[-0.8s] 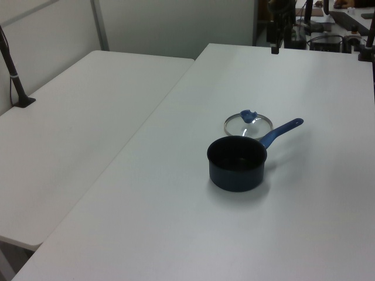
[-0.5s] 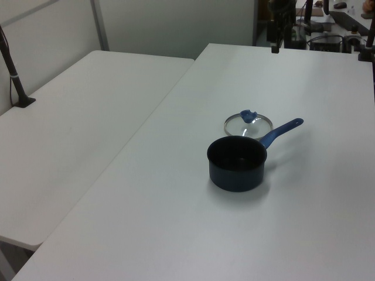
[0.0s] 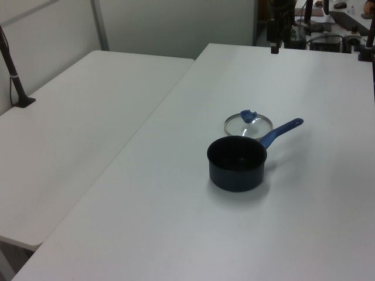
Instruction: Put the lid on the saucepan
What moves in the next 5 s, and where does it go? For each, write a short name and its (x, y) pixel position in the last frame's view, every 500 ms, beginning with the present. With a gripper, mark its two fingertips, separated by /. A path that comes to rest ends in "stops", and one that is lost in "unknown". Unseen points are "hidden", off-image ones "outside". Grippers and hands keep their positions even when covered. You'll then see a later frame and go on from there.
glass lid with blue knob: (248, 125) (248, 125) (248, 125) (248, 125) (248, 125) (250, 125) (254, 102) (248, 100) (241, 112) (236, 130) (236, 142)
gripper: (286, 43)/(275, 54) (275, 54)/(264, 65) (263, 71)/(254, 83) (254, 100)/(246, 113) (251, 112)/(245, 123) (251, 114)/(246, 122) (256, 91)/(250, 99) (255, 77)/(248, 84) (242, 98)/(235, 107) (239, 114)/(231, 124) (239, 129)/(232, 141)

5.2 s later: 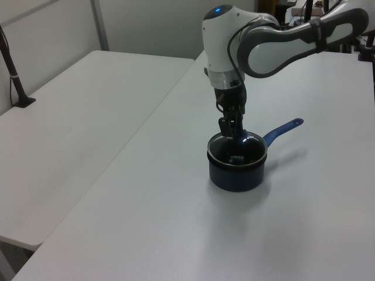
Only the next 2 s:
gripper: (239, 132)/(232, 144) (238, 136)/(232, 148) (239, 131)/(230, 149) (238, 99)/(226, 113) (265, 59)/(253, 70)

